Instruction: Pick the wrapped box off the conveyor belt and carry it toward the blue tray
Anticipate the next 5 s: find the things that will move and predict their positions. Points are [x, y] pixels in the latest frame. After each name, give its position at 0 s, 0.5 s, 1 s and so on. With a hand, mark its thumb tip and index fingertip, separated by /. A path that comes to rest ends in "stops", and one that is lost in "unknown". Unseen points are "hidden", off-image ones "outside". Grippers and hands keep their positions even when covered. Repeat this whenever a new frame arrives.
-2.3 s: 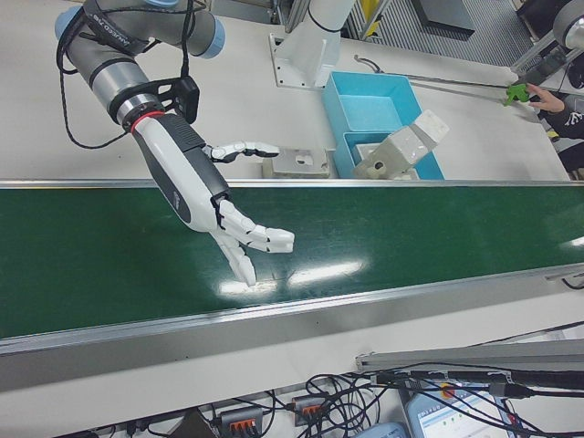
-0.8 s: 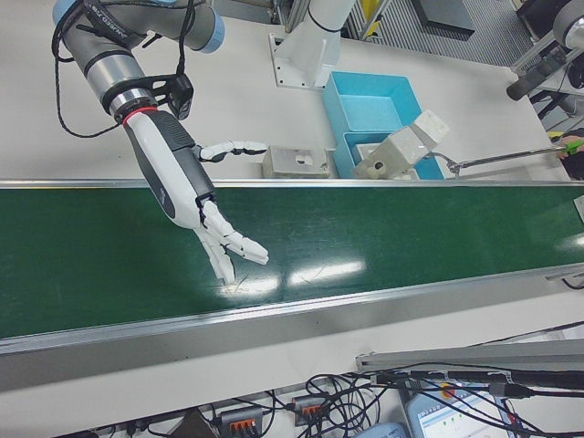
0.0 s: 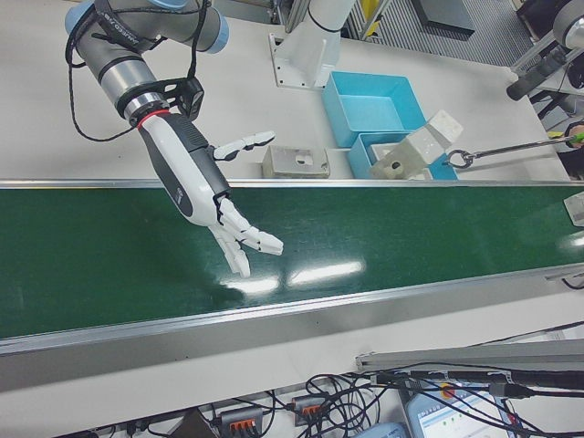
wrapped beige box: [580, 208] [578, 207] [576, 207] [573, 206] [569, 205] [565, 204] [560, 203] [555, 203] [550, 203] [544, 203] [539, 203]
blue plastic tray: [402, 162] [452, 158] [502, 153] [536, 147] [543, 140] [554, 130] [551, 119] [515, 112] [505, 110] stops
beige box with holes: [406, 157] [463, 152] [521, 148] [554, 150] [548, 162] [538, 162] [529, 159] [528, 169] [531, 172] [535, 173] [540, 173]
small beige box: [441, 133] [493, 130] [546, 126] [579, 124] hidden hidden [549, 163] [539, 155] stops
reacher tool with green handle: [516, 149] hidden hidden hidden hidden hidden hidden hidden hidden hidden [420, 159]
white robot hand: [275, 135]/[283, 245] [278, 136]/[287, 242] [282, 136]/[292, 239] [284, 137]/[295, 237] [284, 138]/[295, 236] [285, 137]/[296, 235] [286, 137]/[297, 235] [286, 137]/[297, 235] [286, 135]/[299, 233] [287, 132]/[302, 229] [287, 129]/[305, 226]
human hand: [572, 143]/[569, 133] outside outside outside [562, 160]/[568, 151] [566, 158]/[573, 147] [567, 149]/[575, 136] [556, 130]/[563, 116] [544, 133]/[548, 119] [531, 144]/[532, 131] [518, 156]/[516, 143]

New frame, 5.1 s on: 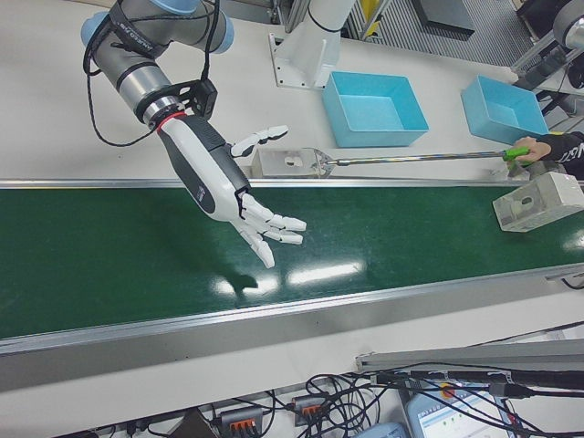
wrapped beige box: [538, 203] [531, 203] [524, 203] [516, 203] [507, 203] [498, 203] [488, 203] [479, 203] [469, 204] [459, 204] [449, 204]
blue plastic tray: [374, 109] [374, 109] [374, 109] [376, 112] [384, 132] [392, 153] [394, 158] stops
beige box with holes: [286, 165] [359, 163] [431, 161] [492, 159] stops
reacher tool with green handle: [420, 159] [438, 137] [455, 114] [472, 98] [484, 111] [497, 124] [493, 122] [483, 114] [490, 112] [508, 111] [556, 104]
white robot hand: [287, 129]/[306, 225] [287, 130]/[304, 226] [286, 131]/[302, 227] [286, 132]/[302, 228] [290, 134]/[306, 227] [294, 136]/[310, 227] [302, 143]/[319, 224] [311, 150]/[329, 222] [308, 155]/[325, 222] [302, 157]/[317, 222] [317, 140]/[330, 219]
human hand: [516, 157]/[515, 144] [533, 137]/[532, 125] [549, 116]/[550, 105] [562, 99]/[565, 89] outside outside outside [568, 105]/[559, 109] [571, 111]/[564, 116] [576, 120]/[570, 123] outside

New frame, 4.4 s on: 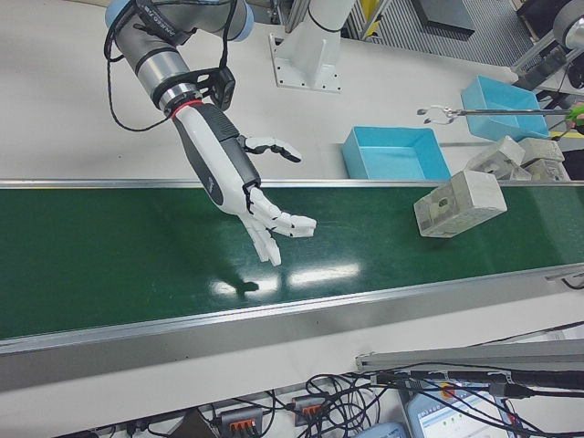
wrapped beige box: [460, 204] [450, 204] [438, 204] [427, 205] [416, 205] [404, 205] [393, 205] [381, 204] [372, 201] [372, 190] [382, 171]
blue plastic tray: [505, 110] [505, 110] [502, 110] [463, 107] [423, 104] [389, 101] stops
small beige box: [538, 153] [538, 153] [538, 153] [538, 153] [538, 153] [538, 153] [538, 153] [537, 152] [529, 148] [525, 147] [524, 150]
reacher tool with green handle: [502, 112] [556, 104] [552, 105] [521, 103] [490, 102] [463, 98] [458, 83] [450, 84] stops
white robot hand: [301, 159]/[316, 223] [314, 139]/[326, 219] [345, 149]/[368, 223] [348, 155]/[370, 226] [350, 161]/[372, 228] [352, 167]/[374, 230] [357, 167]/[379, 230] [356, 143]/[375, 233] [355, 159]/[376, 235] [356, 161]/[381, 221] [358, 147]/[391, 194]
human hand: [576, 120]/[570, 123] outside outside outside outside [549, 110]/[542, 114] [538, 112]/[530, 115] [542, 146]/[532, 137] [542, 151]/[532, 131] outside outside

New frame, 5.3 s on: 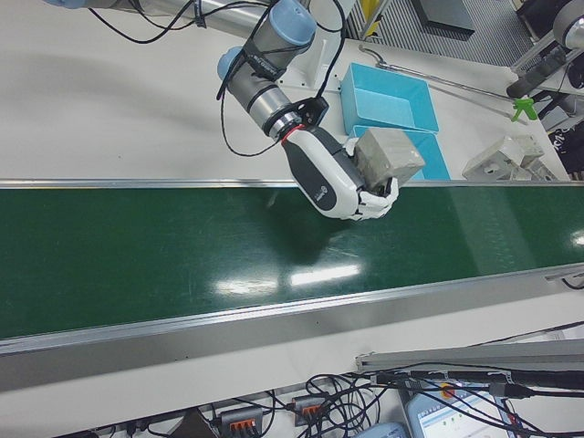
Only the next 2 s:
wrapped beige box: [387, 161] [414, 145] [440, 130] [435, 143] [422, 161]
white robot hand: [360, 140]/[395, 180] [394, 125]/[423, 166] [428, 110]/[452, 152] [447, 102]/[473, 144] [459, 98]/[488, 139]

